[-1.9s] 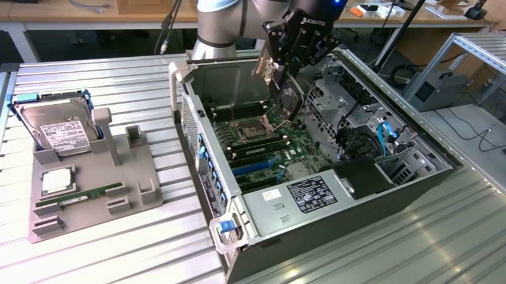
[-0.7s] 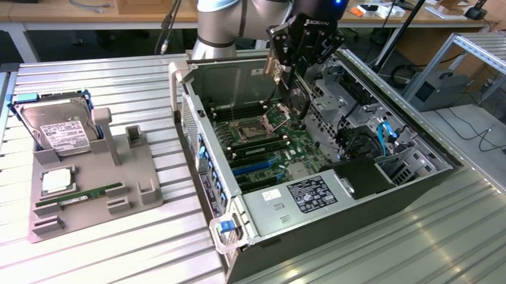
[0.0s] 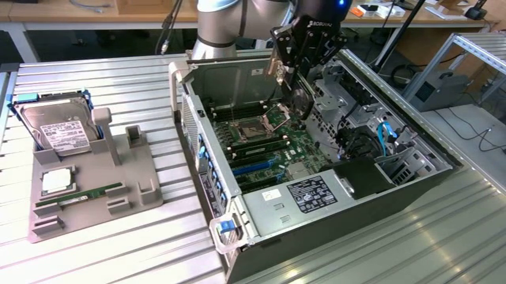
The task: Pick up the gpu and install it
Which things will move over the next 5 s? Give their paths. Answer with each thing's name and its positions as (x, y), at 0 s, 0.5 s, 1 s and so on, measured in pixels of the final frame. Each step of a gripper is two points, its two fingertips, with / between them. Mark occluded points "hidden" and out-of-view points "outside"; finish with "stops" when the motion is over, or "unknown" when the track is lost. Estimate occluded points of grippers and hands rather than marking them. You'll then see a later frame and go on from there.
graphics card: (293, 88) (296, 89) (299, 90) (300, 91) (300, 93) (300, 95) (300, 96) (300, 98) stops
gripper: (298, 82)/(290, 82) (301, 82)/(293, 83) (304, 84)/(296, 84) (305, 85)/(297, 85) (305, 87)/(297, 87) (304, 88)/(297, 89) (304, 90)/(296, 90) (304, 91)/(296, 92) stops

